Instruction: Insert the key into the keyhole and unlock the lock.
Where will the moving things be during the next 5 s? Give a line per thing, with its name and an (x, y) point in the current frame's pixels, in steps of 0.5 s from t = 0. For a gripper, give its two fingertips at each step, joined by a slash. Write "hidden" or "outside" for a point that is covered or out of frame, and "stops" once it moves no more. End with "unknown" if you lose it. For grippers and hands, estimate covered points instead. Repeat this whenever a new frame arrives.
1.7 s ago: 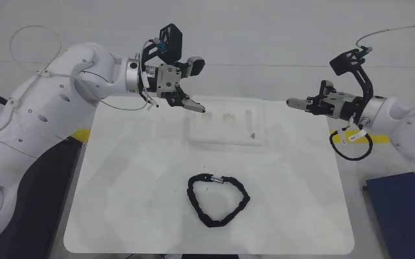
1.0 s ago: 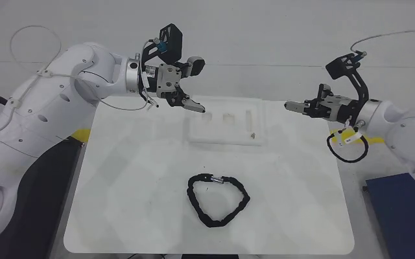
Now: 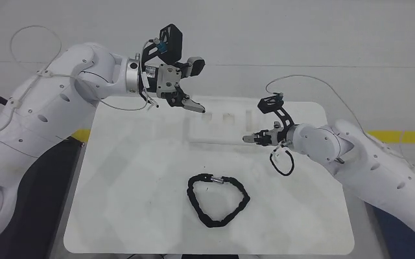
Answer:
robot's left gripper: (203, 64)/(204, 112) (203, 64)/(204, 112) (203, 64)/(204, 112) (203, 64)/(204, 112) (203, 64)/(204, 112) (203, 64)/(204, 112) (203, 64)/(204, 112) (203, 64)/(204, 112) (203, 64)/(204, 112) (206, 68)/(207, 116) (220, 120)/(217, 162)
robot's right gripper: (242, 139)/(273, 129) (237, 142)/(267, 131) (240, 139)/(259, 133) (246, 137)/(255, 135) (251, 137)/(252, 136) (254, 131)/(254, 131) (257, 124)/(258, 123) (286, 115)/(287, 115) (291, 113)/(291, 112) stops

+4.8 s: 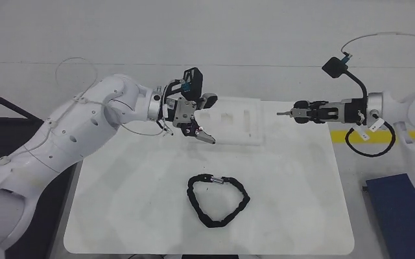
small metal key: (288, 113) (288, 113) (288, 113) (288, 113) (288, 113) (288, 113) (288, 113) (288, 113) (284, 115) (279, 131) (276, 140)
black chain lock: (217, 199) (217, 199) (217, 199) (217, 199) (217, 199) (217, 199) (217, 198) (217, 198) (214, 190) (218, 181) (225, 173)
robot's left gripper: (216, 99)/(214, 142) (220, 140)/(217, 181) (210, 149)/(209, 188) (210, 152)/(207, 191) (210, 157)/(207, 196) (213, 161)/(211, 198) (216, 172)/(215, 188) (218, 176)/(218, 178) (218, 166)/(218, 168) (223, 161)/(223, 162) (240, 151)/(240, 153)
robot's right gripper: (291, 113)/(291, 112) (291, 113)/(291, 112) (291, 113)/(291, 112) (291, 113)/(291, 112) (291, 113)/(291, 112) (291, 113)/(291, 112) (291, 113)/(291, 112) (291, 113)/(291, 112) (291, 113)/(291, 113) (283, 133)/(283, 133) (277, 143)/(277, 143)

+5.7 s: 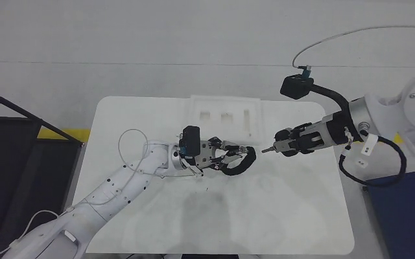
small metal key: (272, 149) (270, 153) (270, 156) (271, 156) (272, 156) (273, 155) (271, 156) (267, 156) (262, 157) (260, 155) (264, 145)
black chain lock: (235, 161) (246, 164) (251, 165) (254, 166) (255, 167) (255, 168) (255, 168) (254, 167) (253, 167) (250, 165) (239, 160)
robot's left gripper: (242, 150)/(242, 151) (254, 155)/(254, 157) (260, 155)/(260, 157) (263, 156)/(263, 158) (262, 158)/(262, 160) (263, 159)/(263, 161) (263, 157)/(263, 159) (265, 158)/(265, 160) (266, 158)/(266, 160) (260, 153)/(261, 154) (250, 146)/(251, 148)
robot's right gripper: (275, 147)/(275, 147) (274, 151)/(274, 150) (270, 158)/(271, 158) (271, 157)/(272, 156) (274, 155)/(274, 155) (275, 154)/(275, 154) (272, 155)/(273, 155) (271, 157)/(271, 157) (268, 160)/(269, 159) (253, 159)/(280, 144) (262, 168)/(286, 130)

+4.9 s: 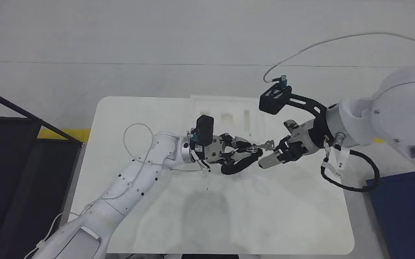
small metal key: (265, 146) (259, 143) (252, 148) hidden hidden hidden hidden hidden hidden hidden hidden
black chain lock: (241, 159) (232, 161) (224, 165) (224, 166) (226, 167) (227, 167) (224, 164) (220, 166) stops
robot's left gripper: (252, 147)/(252, 149) (244, 146)/(244, 147) (236, 151)/(236, 153) (238, 150)/(238, 152) (243, 152)/(243, 153) (243, 154)/(243, 155) (237, 154)/(237, 155) (233, 155)/(233, 156) stops
robot's right gripper: (259, 167)/(286, 133) (268, 172)/(284, 125) (265, 184)/(277, 132) (253, 198)/(262, 142) (249, 200)/(258, 145) (255, 177)/(264, 122) (252, 167)/(254, 123) (248, 157)/(248, 137) (245, 158)/(245, 148) (241, 164)/(242, 154) (237, 165)/(239, 156)

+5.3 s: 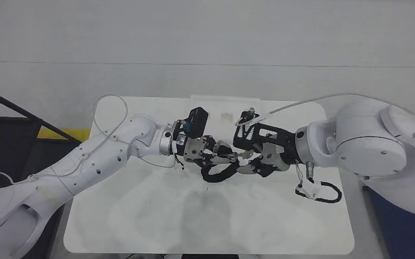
small metal key: (244, 155) (243, 153) (242, 153) hidden hidden (238, 156) (240, 157) (237, 164) (226, 180) (219, 180) (218, 179)
black chain lock: (220, 166) (219, 166) (219, 166) (218, 165) (216, 166) (213, 166) (215, 169) (214, 172) (209, 178) (206, 181) (205, 181)
robot's left gripper: (232, 156)/(232, 157) (231, 155)/(231, 156) (230, 154)/(230, 155) (231, 154)/(231, 155) (232, 154)/(231, 155) (231, 153)/(231, 154) (229, 153)/(229, 155) (219, 158)/(219, 159) (211, 176)/(211, 180) (214, 129)/(211, 169) (197, 87)/(197, 133)
robot's right gripper: (238, 174)/(246, 146) (244, 179)/(249, 120) (244, 166)/(245, 137) (243, 162)/(243, 142) (241, 155)/(241, 154) (237, 161)/(237, 161) (238, 159)/(238, 159) (242, 170)/(255, 138) (252, 173)/(268, 130) (245, 171)/(258, 126) (244, 139)/(257, 99)

